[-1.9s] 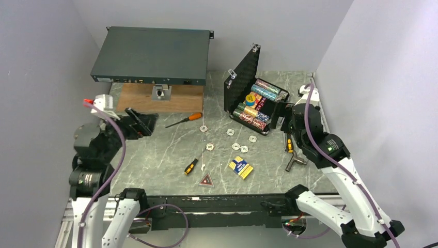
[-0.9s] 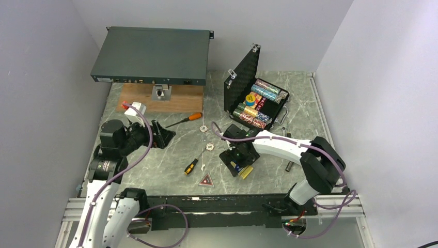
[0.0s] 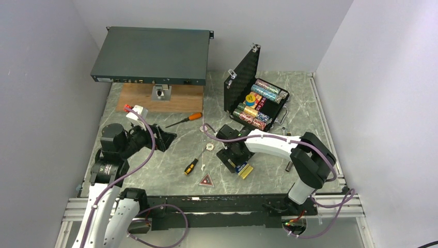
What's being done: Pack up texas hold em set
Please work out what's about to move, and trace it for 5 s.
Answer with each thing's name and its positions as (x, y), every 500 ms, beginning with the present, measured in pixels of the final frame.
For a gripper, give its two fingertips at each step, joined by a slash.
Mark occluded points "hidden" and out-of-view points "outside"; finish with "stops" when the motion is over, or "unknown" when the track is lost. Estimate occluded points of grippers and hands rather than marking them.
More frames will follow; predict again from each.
blue and yellow card box: (241, 167) (242, 159) (259, 127) (273, 102) (272, 106) (270, 108) (269, 109) (269, 108) (269, 108) (270, 108) hidden
robot's right gripper: (233, 171)/(246, 160) (235, 168)/(245, 160) (252, 119)/(266, 120) (269, 93)/(280, 99) (271, 98)/(281, 105) (269, 101)/(279, 108) (268, 104)/(277, 111) (267, 101)/(279, 110) (270, 93)/(277, 97) (269, 102)/(276, 105) (257, 95)/(273, 99)

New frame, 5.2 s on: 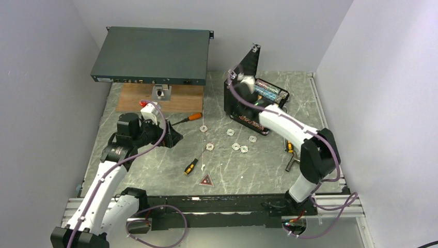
red triangular button: (206, 181) (206, 181) (206, 181) (206, 181) (206, 181) (206, 181) (206, 181) (208, 177) (216, 167) (241, 128) (263, 98)
robot's right gripper: (231, 110)/(249, 110) (209, 174)/(223, 163) (197, 175)/(214, 166) (203, 183)/(221, 174) (197, 185)/(214, 178) (195, 187)/(212, 182) (196, 186)/(213, 181) (197, 184)/(211, 180) (202, 176)/(216, 174) (249, 112)/(261, 117) (264, 91)/(274, 98)

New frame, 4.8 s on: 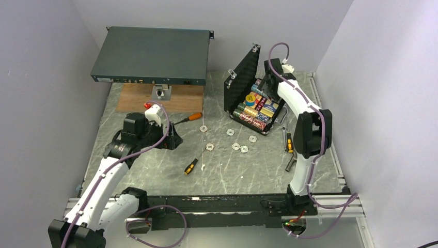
red triangular button: (264, 95) (261, 105) stops
robot's left gripper: (165, 137)/(182, 140) (165, 137)/(182, 140) (165, 137)/(182, 140) (165, 137)/(182, 140) (166, 138)/(183, 141) (167, 139)/(183, 142) (167, 140)/(183, 143) (168, 140)/(184, 143) (192, 153)/(208, 157) (205, 152)/(221, 149) (207, 151)/(218, 146)
robot's right gripper: (263, 91)/(273, 98) (264, 101)/(274, 107) (265, 102)/(274, 108) (264, 101)/(278, 110) (233, 125)/(251, 125) (224, 139)/(239, 136) (208, 146)/(220, 140) (210, 148)/(221, 143) (244, 139)/(260, 140) (254, 140)/(271, 143) (253, 143)/(271, 145)

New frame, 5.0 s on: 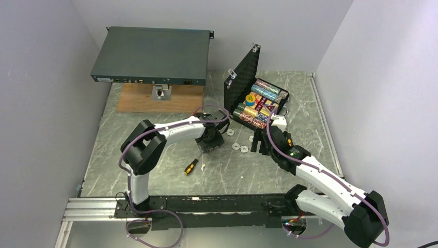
white poker chip: hidden hidden (209, 147) (209, 147) (209, 147) (209, 149) (216, 148) (220, 151) (223, 149) stops
robot's left gripper: (207, 152)/(218, 146) (205, 150)/(216, 144) (205, 148)/(213, 144) (204, 149)/(212, 144) (205, 148)/(211, 145) (206, 151)/(211, 148) (212, 149)/(218, 145) (217, 152)/(223, 149) (223, 151)/(228, 147) stops
robot's right gripper: (253, 143)/(271, 145) (253, 143)/(270, 145) (253, 143)/(270, 145) (254, 143)/(271, 145) (253, 143)/(270, 145) (242, 146)/(258, 147) (229, 150)/(239, 150) (227, 150)/(238, 150) (227, 151)/(238, 150) (224, 149)/(232, 148) (224, 150)/(230, 149)

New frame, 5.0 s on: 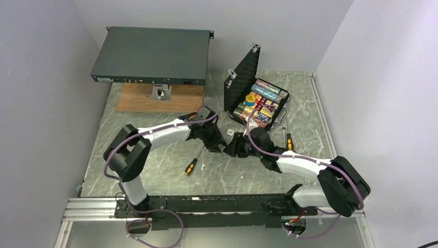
robot's left gripper: (222, 151)/(228, 147) (222, 150)/(227, 146) (220, 151)/(226, 147) (207, 149)/(223, 140) (191, 138)/(210, 135) (192, 137)/(210, 138) (192, 138)/(211, 139) (193, 139)/(211, 140) (199, 130)/(216, 133) (198, 129)/(213, 131) (196, 128)/(208, 127)
robot's right gripper: (224, 150)/(230, 149) (224, 149)/(228, 149) (225, 150)/(225, 150) (233, 149)/(233, 149) (267, 120)/(268, 120) (267, 123)/(267, 123) (267, 126)/(268, 126) (261, 123)/(267, 126) (259, 127)/(271, 131) (256, 134)/(267, 136) (256, 135)/(267, 137)

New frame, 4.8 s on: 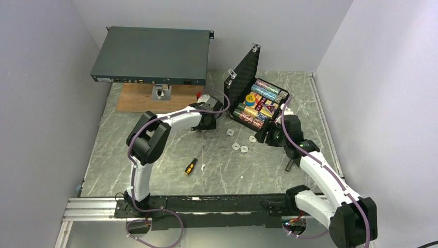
robot's left gripper: (196, 128)/(209, 127) (197, 128)/(207, 127) (198, 129)/(205, 128) (199, 134)/(206, 135) (212, 135)/(217, 139) (219, 140)/(223, 145) (219, 142)/(223, 146) (209, 133)/(221, 141) (213, 142)/(225, 148) stops
robot's right gripper: (256, 135)/(267, 137) (256, 135)/(267, 137) (255, 136)/(266, 138) (254, 137)/(265, 139) (238, 129)/(247, 132) (221, 139)/(226, 142) (220, 146)/(220, 146) (253, 133)/(253, 133) (273, 129)/(273, 129) (270, 127)/(270, 128) (268, 127)/(268, 127)

